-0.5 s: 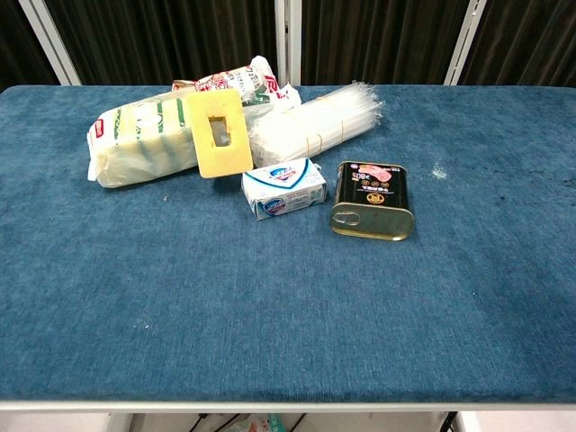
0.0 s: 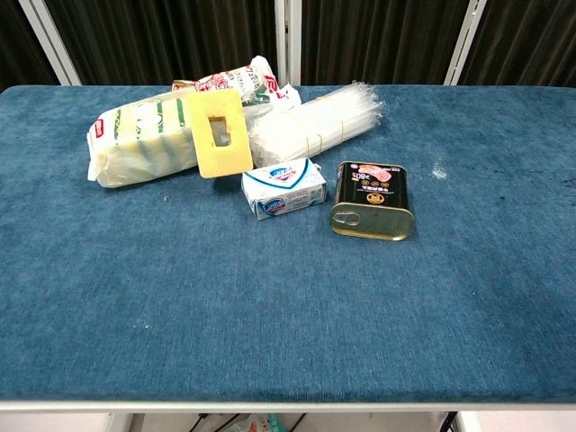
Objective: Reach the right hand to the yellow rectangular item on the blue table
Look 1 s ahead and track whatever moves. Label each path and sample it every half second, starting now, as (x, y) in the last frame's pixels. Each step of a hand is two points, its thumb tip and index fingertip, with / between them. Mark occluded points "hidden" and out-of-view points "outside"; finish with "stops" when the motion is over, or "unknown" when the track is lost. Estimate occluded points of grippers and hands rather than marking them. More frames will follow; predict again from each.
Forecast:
white five-fingered robot hand: outside (440, 168)/(354, 73) (284, 162)/(176, 118)

